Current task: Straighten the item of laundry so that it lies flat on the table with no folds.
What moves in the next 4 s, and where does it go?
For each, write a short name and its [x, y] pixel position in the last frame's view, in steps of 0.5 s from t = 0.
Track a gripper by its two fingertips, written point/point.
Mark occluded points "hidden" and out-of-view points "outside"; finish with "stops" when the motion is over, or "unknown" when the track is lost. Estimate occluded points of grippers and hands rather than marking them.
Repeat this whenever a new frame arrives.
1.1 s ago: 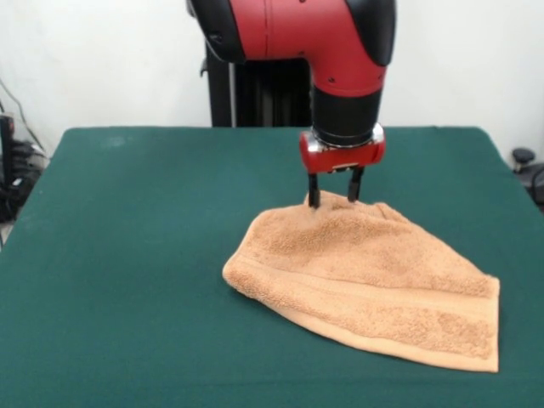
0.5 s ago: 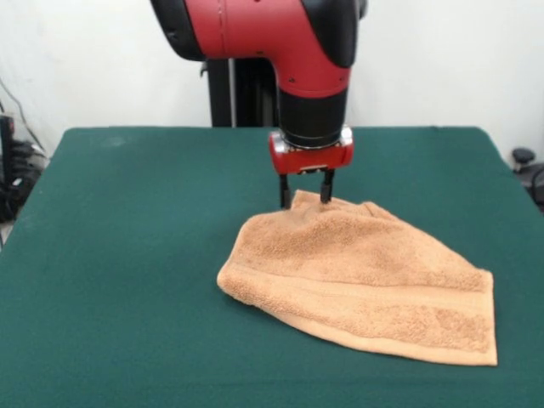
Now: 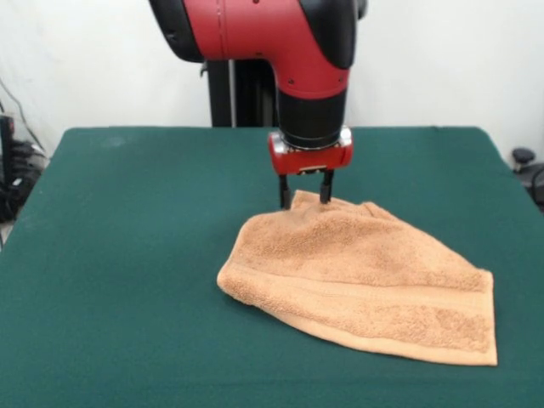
orange towel: [360, 280] [360, 280] [360, 280] [360, 280] [360, 280] [309, 260] [181, 232] [151, 218] [154, 218]
gripper: [323, 200]/[295, 204] [324, 201]/[296, 204] [317, 213]/[303, 215] [311, 214]/[309, 215] [310, 213]/[308, 214] [259, 203]/[256, 203] [148, 184]/[146, 184] [120, 168]/[117, 168] [137, 168]/[122, 168]

